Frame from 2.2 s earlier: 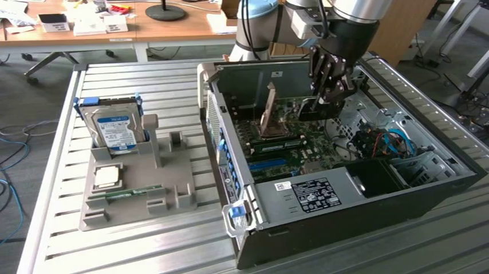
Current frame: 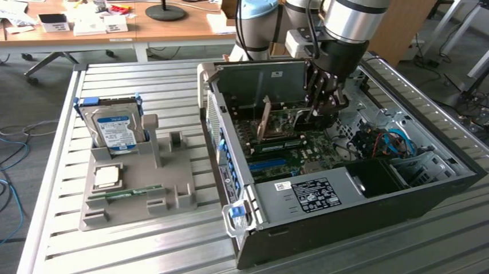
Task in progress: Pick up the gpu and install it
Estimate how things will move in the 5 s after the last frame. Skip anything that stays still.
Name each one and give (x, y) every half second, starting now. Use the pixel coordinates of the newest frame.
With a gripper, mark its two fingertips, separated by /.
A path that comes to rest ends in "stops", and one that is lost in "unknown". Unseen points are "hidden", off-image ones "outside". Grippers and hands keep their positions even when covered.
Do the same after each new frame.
graphics card with metal bracket: (297, 123) (296, 125) (295, 127) (294, 128) (294, 129) (292, 131) (291, 133) (290, 135) (288, 136) stops
gripper: (308, 114)/(311, 121) (307, 117)/(310, 123) (306, 119)/(309, 125) (306, 120)/(309, 126) (306, 120)/(309, 126) (304, 123)/(307, 129) (303, 126)/(306, 132) (302, 127)/(305, 133) (300, 128)/(303, 134) stops

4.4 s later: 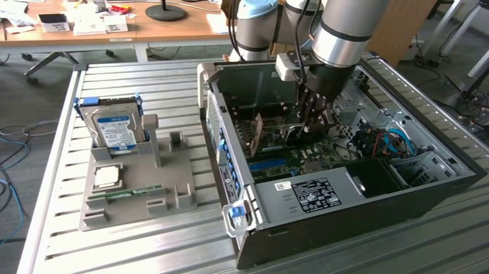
graphics card with metal bracket: (287, 138) (286, 139) (285, 140) (284, 141) (283, 142) (282, 144) (280, 145) (279, 146) (278, 147) stops
gripper: (300, 129)/(303, 136) (299, 131)/(302, 137) (299, 131)/(302, 138) (298, 133)/(301, 139) (295, 135)/(298, 141) (292, 137)/(295, 143) (291, 139)/(293, 145) (290, 139)/(293, 146) (289, 141)/(292, 147) (286, 142)/(289, 148) (284, 143)/(287, 149)

